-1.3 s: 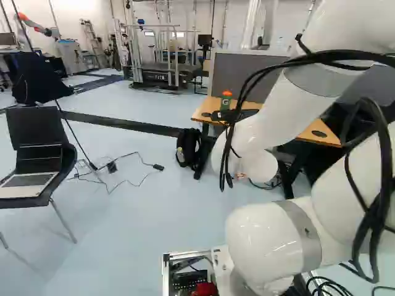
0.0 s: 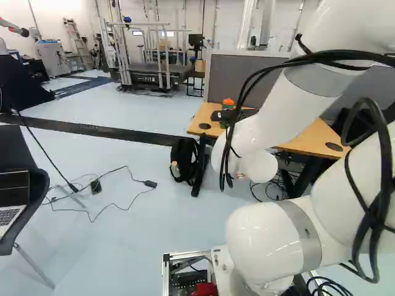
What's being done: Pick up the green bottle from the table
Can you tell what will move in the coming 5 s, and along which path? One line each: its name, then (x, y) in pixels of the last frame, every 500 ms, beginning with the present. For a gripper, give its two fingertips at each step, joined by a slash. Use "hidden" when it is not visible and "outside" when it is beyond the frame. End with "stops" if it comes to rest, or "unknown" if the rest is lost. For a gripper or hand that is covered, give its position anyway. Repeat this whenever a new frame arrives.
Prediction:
green bottle with orange cap: (226, 114) (222, 117) (218, 120) (214, 123) stops
robot's right gripper: (202, 132)/(229, 131) (202, 132)/(229, 131) (202, 132)/(229, 131) (200, 128)/(226, 127) (198, 123)/(223, 123) (197, 124)/(222, 123) (197, 127)/(221, 126) (196, 127)/(219, 126) (197, 126)/(219, 126) (202, 127)/(212, 127) (202, 125)/(212, 125)

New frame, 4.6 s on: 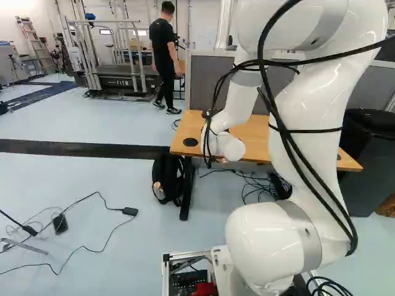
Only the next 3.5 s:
robot's right gripper: (202, 127)/(212, 127) (202, 124)/(213, 124) (203, 123)/(213, 122) (203, 128)/(214, 128) (204, 128)/(215, 127) (206, 129)/(218, 129) stops

